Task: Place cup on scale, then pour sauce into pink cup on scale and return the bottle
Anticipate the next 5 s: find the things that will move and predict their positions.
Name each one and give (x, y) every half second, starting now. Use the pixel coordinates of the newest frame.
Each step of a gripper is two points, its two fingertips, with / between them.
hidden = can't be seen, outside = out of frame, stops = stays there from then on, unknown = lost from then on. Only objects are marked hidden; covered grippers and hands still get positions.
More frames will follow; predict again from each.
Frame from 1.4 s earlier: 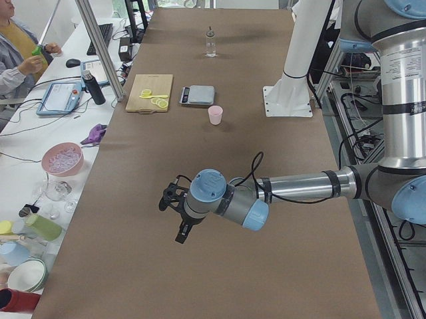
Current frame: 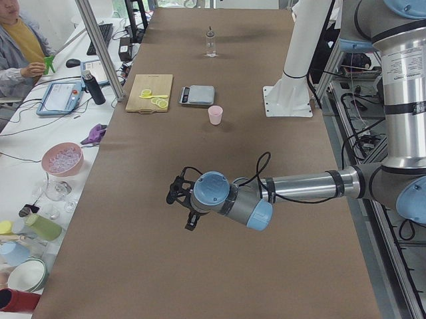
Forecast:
pink cup: (215, 115) hidden hidden hidden (215, 115) (215, 110) (216, 101) (213, 85) (206, 85) (199, 86) (195, 86)
robot's left gripper: (191, 219)/(200, 196) (194, 172)/(196, 153) (201, 130)/(199, 112) (212, 122)/(211, 106) (216, 122)/(216, 108) (217, 124)/(217, 114) (219, 113)/(219, 112) (212, 88)/(212, 87) (203, 84)/(203, 83) (200, 88)/(200, 88) (191, 89)/(190, 78)
robot's right gripper: (221, 6)/(216, 2) (221, 8)/(216, 5) (221, 10)/(216, 9) (221, 10)/(216, 9) (221, 11)/(216, 10) (221, 11)/(216, 10) (221, 11)/(216, 10) (221, 11)/(216, 10) (221, 12)/(216, 11) (222, 18)/(217, 17) (223, 23)/(215, 22)

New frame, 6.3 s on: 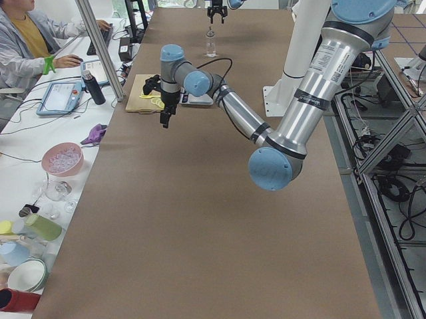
robot's left gripper: (166, 128)/(173, 115) (153, 153)/(165, 139) (150, 156)/(162, 142) (147, 158)/(159, 143) (143, 163)/(157, 148) (142, 162)/(156, 147) (141, 160)/(155, 146) (140, 156)/(154, 142) (140, 155)/(153, 141) stops
robot's right gripper: (222, 28)/(212, 28) (218, 30)/(208, 29) (214, 30)/(206, 28) (214, 33)/(207, 30) (217, 38)/(209, 37) (217, 43)/(210, 42) (216, 47)/(209, 45) (217, 52)/(210, 49) (216, 52)/(209, 50) (211, 52)/(205, 48) (209, 55)/(204, 51)

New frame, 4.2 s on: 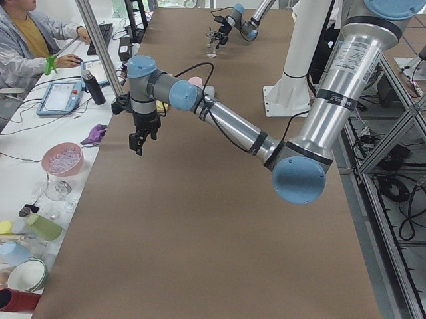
clear glass sauce bottle: (210, 44) (210, 44) (210, 45) (207, 47) (203, 50) (200, 55) (196, 59) stops
robot's left gripper: (140, 154)/(153, 140) (139, 152)/(153, 138) (139, 152)/(153, 138) (139, 152)/(153, 138) (139, 154)/(153, 140) (140, 157)/(154, 143) (145, 172)/(159, 157) (148, 186)/(161, 168) (150, 187)/(163, 169) (154, 190)/(165, 171) (155, 192)/(166, 173)
robot's right gripper: (214, 52)/(208, 49) (210, 53)/(204, 50) (209, 55)/(203, 52) (205, 57)/(200, 54) (198, 62)/(194, 57) (192, 69)/(188, 61) (194, 70)/(191, 61) (196, 68)/(192, 59) (196, 66)/(191, 56) (195, 62)/(190, 54) (192, 61)/(186, 54)

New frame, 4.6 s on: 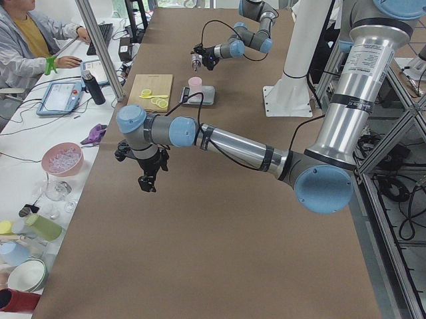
clear glass sauce bottle: (196, 61) (195, 61) (193, 62) (194, 59) (195, 54) (197, 45) (199, 35) (200, 32) (203, 31) (205, 31) (206, 32)
robot's left gripper: (154, 191)/(166, 172) (155, 192)/(166, 173) (155, 192)/(166, 173) (155, 191)/(166, 172) (155, 190)/(166, 171) (154, 188)/(166, 169) (154, 186)/(165, 167) (154, 185)/(165, 166) stops
robot's right gripper: (194, 62)/(189, 53) (192, 61)/(186, 54) (191, 60)/(186, 52) (193, 66)/(188, 56) (192, 62)/(187, 53) (195, 51)/(192, 45) (196, 45)/(194, 41) (198, 41)/(195, 37) (200, 41)/(197, 38) (203, 42)/(200, 39) (206, 42)/(201, 37)

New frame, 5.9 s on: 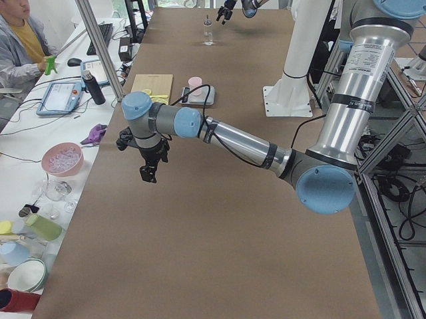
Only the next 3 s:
robot's left gripper: (154, 181)/(165, 163) (154, 182)/(165, 164) (157, 187)/(167, 168) (168, 202)/(177, 182) (173, 226)/(177, 203) (176, 236)/(178, 212) (172, 216)/(176, 192)
robot's right gripper: (221, 29)/(216, 26) (217, 17)/(214, 14) (211, 16)/(209, 12) (207, 5)/(205, 0) (214, 2)/outside (215, 3)/outside (217, 4)/outside

